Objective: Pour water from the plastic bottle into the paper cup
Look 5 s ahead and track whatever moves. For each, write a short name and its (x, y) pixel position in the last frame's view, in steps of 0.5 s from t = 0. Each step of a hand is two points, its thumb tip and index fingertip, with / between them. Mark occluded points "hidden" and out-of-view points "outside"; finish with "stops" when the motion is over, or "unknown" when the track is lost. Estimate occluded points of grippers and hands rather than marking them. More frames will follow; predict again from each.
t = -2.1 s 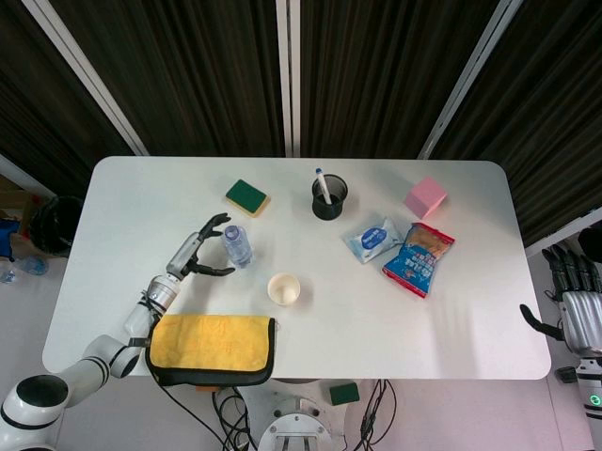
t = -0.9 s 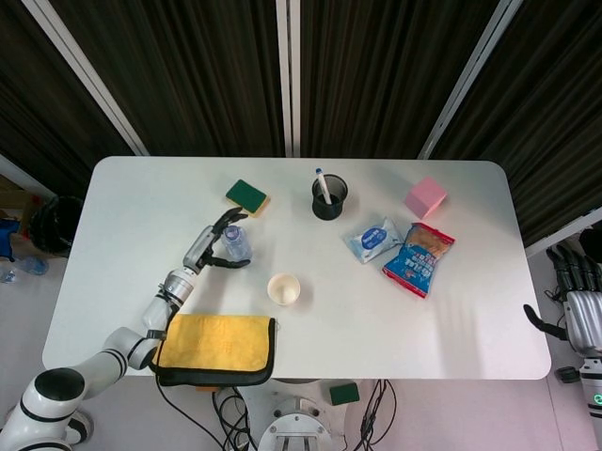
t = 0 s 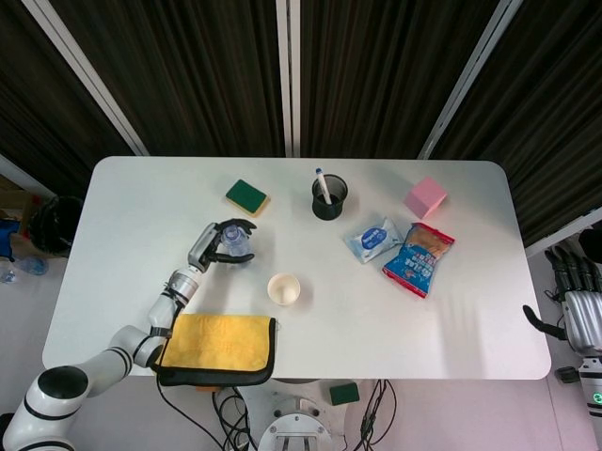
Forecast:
clear plastic water bottle: (236, 246) (235, 249) (234, 252) (234, 254) (230, 256) (223, 261) (218, 263) (220, 266) (231, 268) stops
left robot hand: (254, 255)/(256, 227) (256, 253)/(257, 235) (256, 250)/(251, 245) (256, 251)/(250, 248) (251, 262)/(245, 253) (245, 268)/(241, 257) (242, 272)/(241, 258) (245, 281)/(251, 262) (254, 287)/(264, 263) (258, 286)/(270, 261) (260, 285)/(273, 260)

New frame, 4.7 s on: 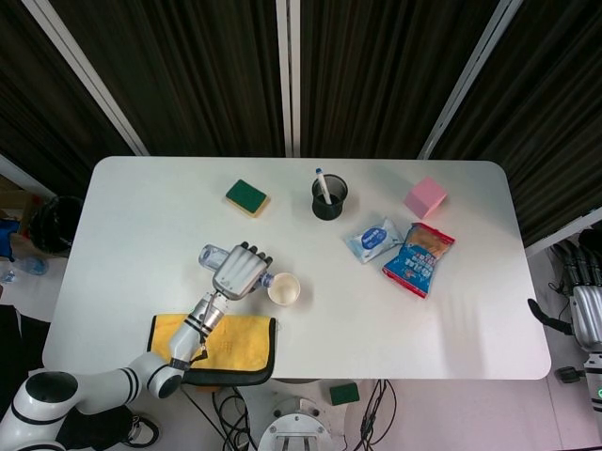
clear plastic water bottle: (234, 267) (235, 266) (235, 265) (235, 264) (235, 263) (236, 264) (238, 264) (221, 252) (195, 240) (188, 248) (192, 254)
left robot hand: (259, 286)/(271, 260) (261, 285)/(274, 260) (261, 285)/(275, 259) (261, 285)/(275, 259) (261, 284)/(274, 259) (262, 284)/(275, 259) (262, 281)/(271, 260) (245, 259)/(243, 246) (217, 232)/(209, 229) (206, 233)/(200, 235) (210, 241)/(205, 238)
right robot hand: (529, 300)/(551, 245) (529, 300)/(553, 245) (530, 299)/(553, 245) (529, 300)/(553, 245) (528, 300)/(552, 245) (528, 300)/(551, 245) (526, 300)/(550, 245) (522, 300)/(544, 245) (515, 301)/(536, 246) stops

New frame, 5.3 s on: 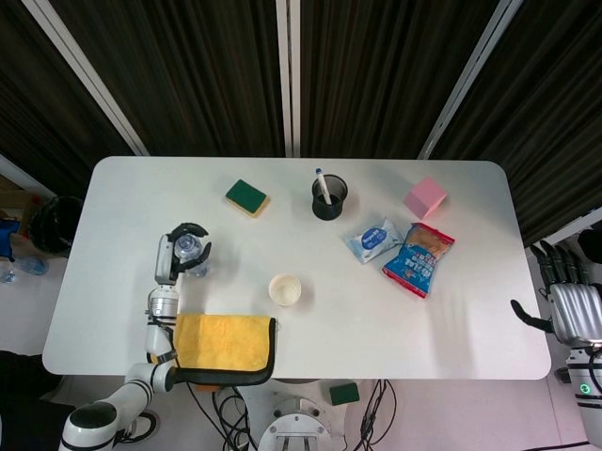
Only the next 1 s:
left robot hand: (210, 242)/(207, 234) (213, 249)/(195, 210) (199, 256)/(172, 210)

